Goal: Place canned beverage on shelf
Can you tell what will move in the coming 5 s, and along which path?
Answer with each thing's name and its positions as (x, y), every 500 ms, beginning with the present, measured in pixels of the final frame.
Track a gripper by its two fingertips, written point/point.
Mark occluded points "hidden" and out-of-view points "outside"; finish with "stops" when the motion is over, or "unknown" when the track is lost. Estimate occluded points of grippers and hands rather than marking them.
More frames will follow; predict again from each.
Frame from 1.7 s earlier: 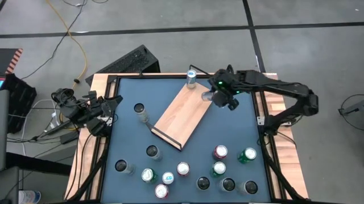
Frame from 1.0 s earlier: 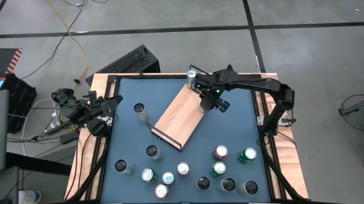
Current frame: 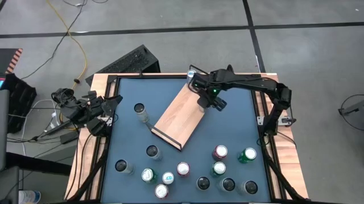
slim silver and blue can: (204, 105) (202, 103) (201, 100) (201, 98) (201, 97) (201, 96) (200, 94) (200, 94) (200, 94) (199, 91) (199, 91)
robot's right gripper: (209, 106)/(201, 99) (205, 103)/(198, 95) (202, 100)/(196, 91) (197, 104)/(193, 94) (200, 104)/(200, 104) (202, 103)/(202, 103) (205, 96)/(205, 96) (206, 91)/(206, 91) (202, 99)/(202, 99) (204, 92)/(204, 92) (203, 91)/(203, 91)

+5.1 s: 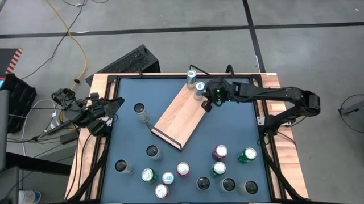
robot's right gripper: (202, 94)/(202, 94) (200, 94)/(200, 94) (202, 89)/(202, 89) (201, 95)/(201, 95) (204, 89)/(204, 89) (205, 84)/(205, 84) (202, 88)/(202, 88) (202, 85)/(202, 85) (201, 87)/(201, 87) (201, 83)/(201, 83) (214, 79)/(214, 79)

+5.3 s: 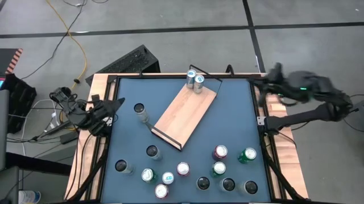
robot's left gripper: (124, 99)/(125, 97) (132, 99)/(132, 96) (136, 98)/(137, 95) (135, 97)/(136, 96) stops
robot's right gripper: (247, 78)/(247, 78) (267, 81)/(267, 81) (229, 82)/(229, 82) (203, 78)/(203, 78) (206, 77)/(206, 77) (206, 80)/(206, 80) (200, 81)/(203, 74) (196, 83)/(200, 73) (196, 84)/(200, 74) (199, 82)/(202, 77) (199, 84)/(203, 78)

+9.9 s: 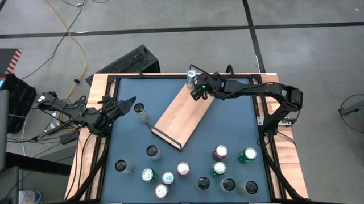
robot's left gripper: (134, 97)/(136, 97) (134, 97)/(136, 97) (134, 97)/(136, 97) (134, 97)/(136, 97) (135, 98)/(137, 98) (135, 98)/(137, 98) (139, 103)/(140, 104) (143, 110)/(144, 112) stops
robot's right gripper: (195, 87)/(202, 81) (196, 90)/(202, 84) (196, 90)/(203, 84) (198, 92)/(206, 85) (211, 98)/(218, 88) (235, 136)/(234, 124) (226, 159)/(224, 146) (205, 159)/(199, 144) (183, 177)/(173, 163) (171, 189)/(162, 175) (168, 184)/(161, 170)

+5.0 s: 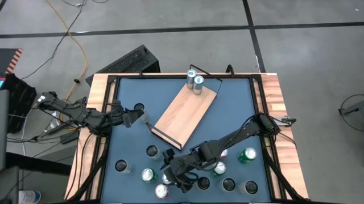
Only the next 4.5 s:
slim silver and blue can: (168, 177) (168, 177) (168, 177) (169, 177) (177, 160) (184, 143) (194, 121) (206, 93) stops
robot's left gripper: (142, 110)/(144, 112) (142, 110)/(144, 112) (142, 110)/(144, 112) (142, 110)/(144, 112) (142, 110)/(144, 112) (142, 110)/(144, 112) (141, 109)/(143, 111) (140, 107)/(142, 109) (134, 99)/(137, 100) (133, 98)/(136, 99)
robot's right gripper: (168, 184)/(161, 170) (167, 186)/(161, 172) (167, 184)/(162, 170) (169, 184)/(165, 173) (169, 182)/(166, 174) (178, 164)/(174, 155) (197, 118)/(194, 109) (205, 97)/(201, 90) (210, 97)/(206, 90) (208, 94)/(205, 87)

